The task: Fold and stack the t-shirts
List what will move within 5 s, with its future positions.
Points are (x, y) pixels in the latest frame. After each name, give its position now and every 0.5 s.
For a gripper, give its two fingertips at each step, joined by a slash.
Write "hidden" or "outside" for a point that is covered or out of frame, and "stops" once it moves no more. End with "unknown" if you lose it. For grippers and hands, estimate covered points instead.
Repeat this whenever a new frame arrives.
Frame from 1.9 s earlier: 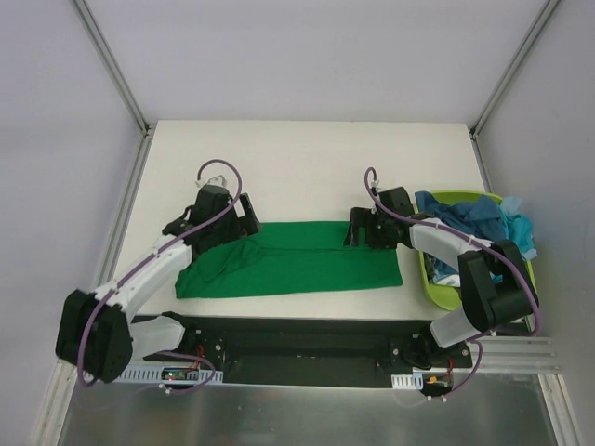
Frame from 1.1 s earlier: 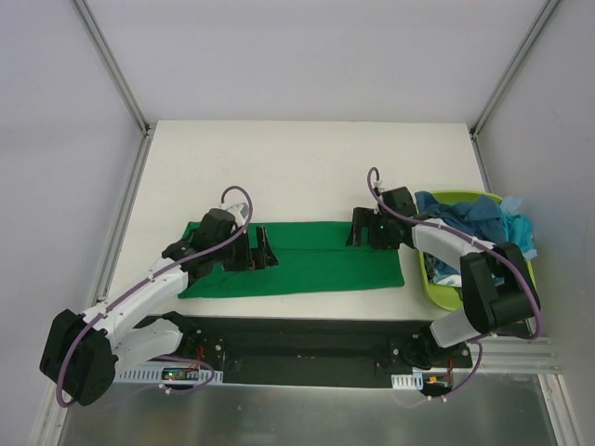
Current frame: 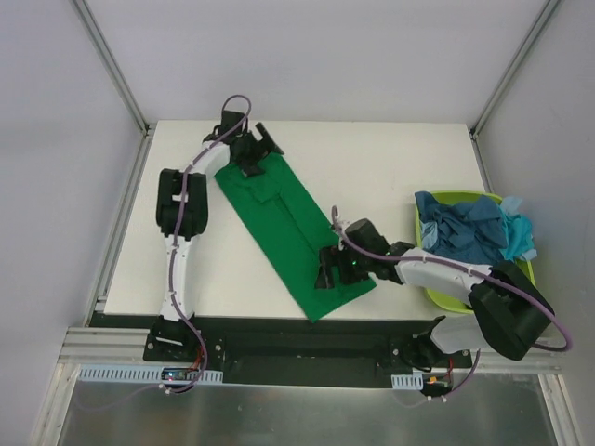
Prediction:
green t-shirt: (291, 232) (308, 226) (310, 224) (310, 224) (310, 224) (310, 224) (309, 225) (309, 224) (308, 206) (307, 193) (306, 190)
robot's left gripper: (265, 170)/(284, 152) (317, 159)/(333, 142) (318, 147)/(336, 135) (271, 242)/(298, 241) (272, 293)/(285, 292) (278, 300)/(284, 300) (281, 302)/(282, 302) (280, 304)/(281, 304) (283, 253)/(284, 253) (275, 208)/(275, 207) (277, 202)/(278, 201)
robot's right gripper: (316, 286)/(340, 281) (301, 317)/(323, 304) (320, 268)/(347, 258) (343, 282)/(371, 280) (346, 294)/(375, 294) (346, 296)/(372, 297) (344, 302)/(357, 302) (348, 308)/(348, 308) (343, 255)/(343, 255) (339, 200)/(339, 200) (339, 196)/(339, 196)

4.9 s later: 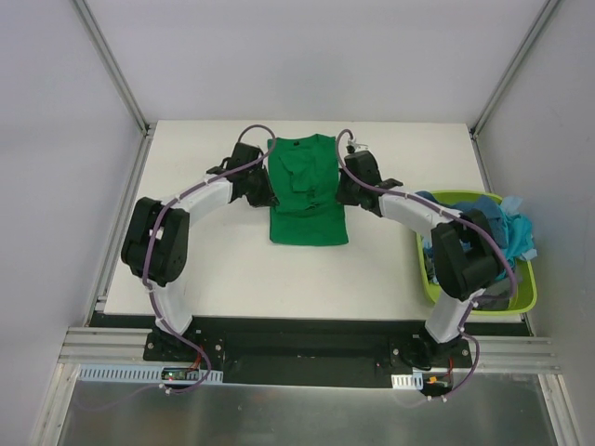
green t-shirt: (306, 190) (306, 190) (306, 190) (306, 191) (305, 192) (306, 218) (308, 246) (309, 242) (308, 237) (308, 236) (308, 232)
robot's left gripper: (277, 202)/(278, 202) (260, 202)/(286, 191) (264, 229)/(287, 220) (272, 239)/(277, 237) (276, 239)/(277, 239) (273, 260)/(274, 260) (270, 272)/(270, 272) (271, 240)/(272, 239) (268, 216)/(269, 216) (271, 210)/(271, 210) (263, 205)/(283, 194)
robot's right gripper: (339, 196)/(339, 196) (324, 188)/(351, 191) (330, 223)/(357, 228) (331, 229)/(352, 237) (339, 238)/(341, 239) (343, 258)/(343, 258) (344, 283)/(344, 283) (350, 252)/(350, 252) (351, 227)/(351, 227) (346, 216)/(346, 216) (339, 205)/(355, 211)

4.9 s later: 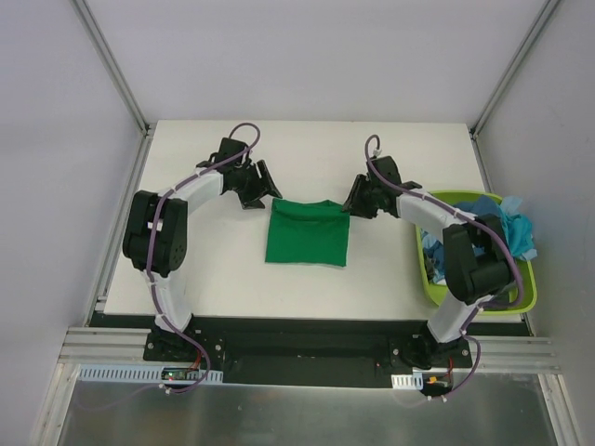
green t-shirt: (308, 232) (308, 232) (309, 229) (311, 229) (311, 229) (312, 226) (313, 210) (384, 180) (424, 172) (439, 171) (439, 171)
robot's left gripper: (266, 205)/(281, 196) (271, 202)/(295, 192) (284, 203)/(306, 192) (279, 205)/(301, 195) (245, 234)/(272, 226) (234, 241)/(261, 232) (226, 242)/(255, 233) (221, 244)/(250, 234) (220, 239)/(250, 230) (220, 236)/(250, 226) (208, 230)/(238, 220)
robot's right gripper: (343, 209)/(350, 212) (320, 203)/(344, 210) (313, 199)/(334, 207) (318, 197)/(341, 204) (333, 221)/(359, 225) (334, 234)/(349, 235) (340, 207)/(341, 207) (414, 178)/(415, 178) (461, 177)/(462, 177) (461, 168)/(480, 170) (438, 151)/(471, 157)

